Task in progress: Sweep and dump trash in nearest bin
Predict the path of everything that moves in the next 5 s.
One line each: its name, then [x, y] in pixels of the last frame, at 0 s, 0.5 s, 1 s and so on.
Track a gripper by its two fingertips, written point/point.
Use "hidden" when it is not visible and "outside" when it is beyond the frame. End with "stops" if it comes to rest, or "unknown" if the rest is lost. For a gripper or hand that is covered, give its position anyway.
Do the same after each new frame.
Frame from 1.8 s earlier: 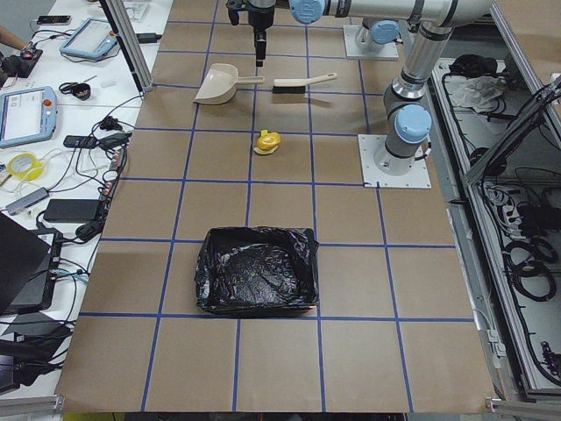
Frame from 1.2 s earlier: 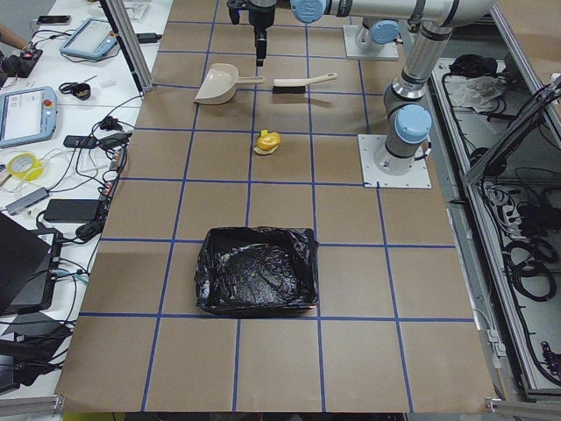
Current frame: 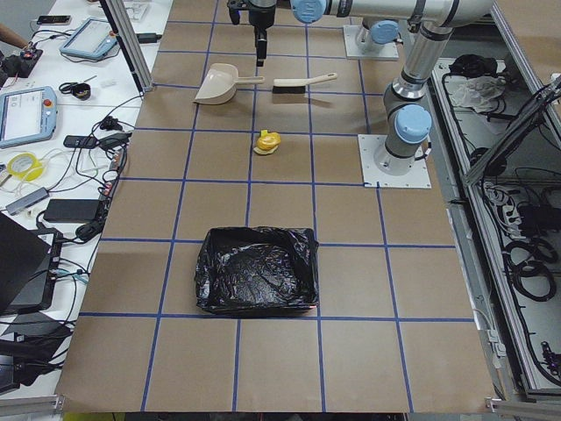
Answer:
robot's left gripper: [260, 68]/[258, 50] [257, 74]/[255, 56] [243, 93]/[242, 75] [220, 100]/[220, 82] [215, 94]/[215, 77] [231, 89]/[233, 74] [242, 88]/[244, 74] [252, 90]/[254, 76] [257, 90]/[259, 81] [257, 89]/[258, 84] [256, 86]/[257, 84]
robot's right gripper: outside outside outside [290, 14]/[288, 3] [297, 36]/[295, 24] [306, 62]/[305, 50] [308, 78]/[307, 65] [312, 83]/[311, 70] [316, 84]/[315, 71] [320, 87]/[319, 73] [322, 88]/[321, 75]

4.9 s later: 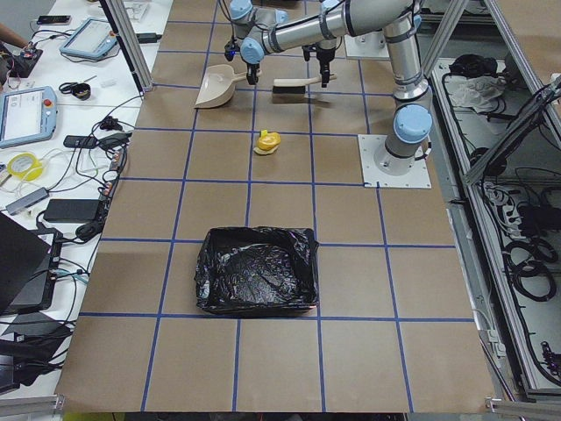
beige dustpan: [220, 86] [221, 87] [220, 87] [219, 86] [218, 84] [215, 81] [221, 88] [235, 105] [247, 127] [256, 158] [260, 176]
beige hand brush with black bristles: [298, 84] [298, 84] [297, 83] [295, 81] [292, 79] [291, 76] [288, 75] [285, 77] [278, 83] [264, 96] [261, 109]
robot's left gripper: [256, 85]/[257, 84] [257, 89]/[258, 85] [256, 92]/[258, 81] [256, 89]/[257, 84] [255, 87]/[256, 82] [250, 87]/[252, 82] [246, 94]/[251, 88] [256, 116]/[263, 111] [272, 163]/[281, 158] [271, 203]/[280, 200] [266, 215]/[275, 214]
robot's right gripper: [322, 88]/[321, 75] [322, 87]/[322, 80] [321, 85]/[321, 81] [320, 85]/[320, 81] [317, 83]/[317, 79] [315, 80]/[315, 77] [315, 78]/[316, 75] [309, 77]/[309, 74] [299, 83]/[299, 79] [287, 95]/[286, 92] [283, 110]/[283, 106]

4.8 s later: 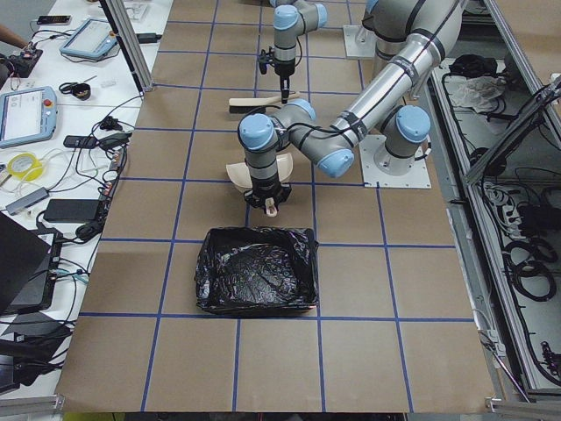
beige hand brush with black bristles: [257, 103] [266, 115] [275, 127] [283, 138] [286, 144] [288, 148] [287, 147] [285, 143] [283, 138] [276, 123] [264, 97]
orange oval bread roll: hidden hidden hidden [271, 155] [272, 162] [273, 168] [273, 173] stops
pale curved croissant: hidden hidden hidden [265, 160] [262, 166] [260, 171] stops
robot's left gripper: [267, 212]/[276, 210] [262, 217]/[272, 217] [259, 218]/[269, 218] [253, 209]/[262, 208] [249, 210]/[258, 210] stops
robot's right gripper: [283, 103]/[283, 100] [288, 118]/[288, 114] [299, 129]/[299, 125] [305, 145]/[305, 140] [309, 153]/[309, 149] [310, 154]/[310, 150] [310, 156]/[310, 152] [309, 163]/[310, 159] [310, 154]/[310, 150] [303, 137]/[304, 133] [292, 100]/[292, 97]

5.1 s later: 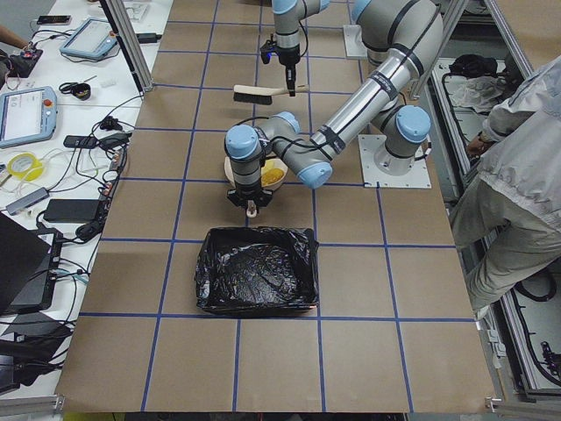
beige dustpan: [256, 176] [258, 184] [260, 192] [263, 208] [268, 246] [271, 267] [274, 288] [266, 295] [259, 291] [252, 286] [238, 246]
beige hand brush with black bristles: [263, 94] [275, 88] [286, 82] [296, 79] [302, 83] stops
yellow sponge piece: hidden hidden hidden [272, 184] [274, 218] hidden hidden hidden hidden hidden hidden
orange oval bread roll: [272, 176] hidden hidden hidden hidden hidden [302, 280] [288, 272] [278, 266] [268, 260] [266, 274]
pale curved croissant: [260, 171] [262, 177] [264, 183] [266, 197] [270, 230] hidden hidden hidden hidden [267, 251] hidden
robot's left gripper: [249, 211]/[258, 212] [253, 208]/[263, 207] [268, 223]/[278, 221] [288, 254]/[300, 251] [293, 301]/[306, 297] [296, 340]/[309, 336] [286, 343]/[299, 338] [270, 345]/[284, 341] [254, 339]/[268, 336] [248, 328]/[264, 326] [239, 295]/[254, 293]
robot's right gripper: [291, 96]/[292, 93] [306, 79]/[306, 75] [314, 76]/[315, 73] [322, 81]/[322, 78] [327, 84]/[327, 81] [327, 86]/[327, 82] [327, 87]/[327, 83] [327, 88]/[327, 85] [326, 88]/[326, 83] [325, 89]/[325, 80] [316, 81]/[316, 70]

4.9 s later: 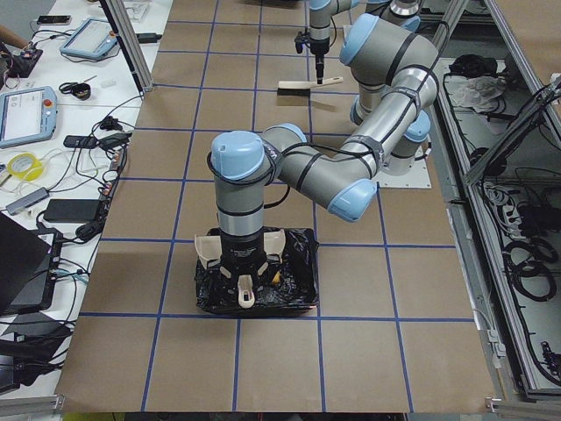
beige dustpan: [241, 253] [223, 205] [206, 156] [202, 128] [203, 104] [205, 82] [209, 83] [214, 84] [217, 84] stops
robot's left gripper: [239, 300]/[254, 298] [243, 259]/[255, 254] [243, 185]/[252, 178] [243, 137]/[249, 130] [244, 111]/[247, 105] [244, 88]/[247, 82] [247, 85]/[250, 79] [250, 86]/[252, 81] [252, 84]/[254, 79] stops
robot's right gripper: [318, 84]/[318, 73] [300, 58]/[301, 47] [281, 25]/[282, 13] [276, 6]/outside outside outside outside outside [276, 3]/outside stops

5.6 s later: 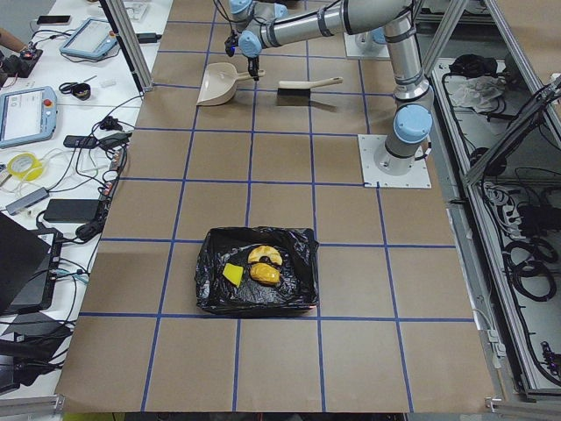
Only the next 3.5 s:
robot's left gripper: [257, 82]/[258, 77] [257, 82]/[258, 76] [254, 77]/[256, 63] [255, 68]/[255, 52] [284, 60]/[282, 44] [291, 60]/[289, 44] [272, 65]/[271, 48] [269, 66]/[268, 48]

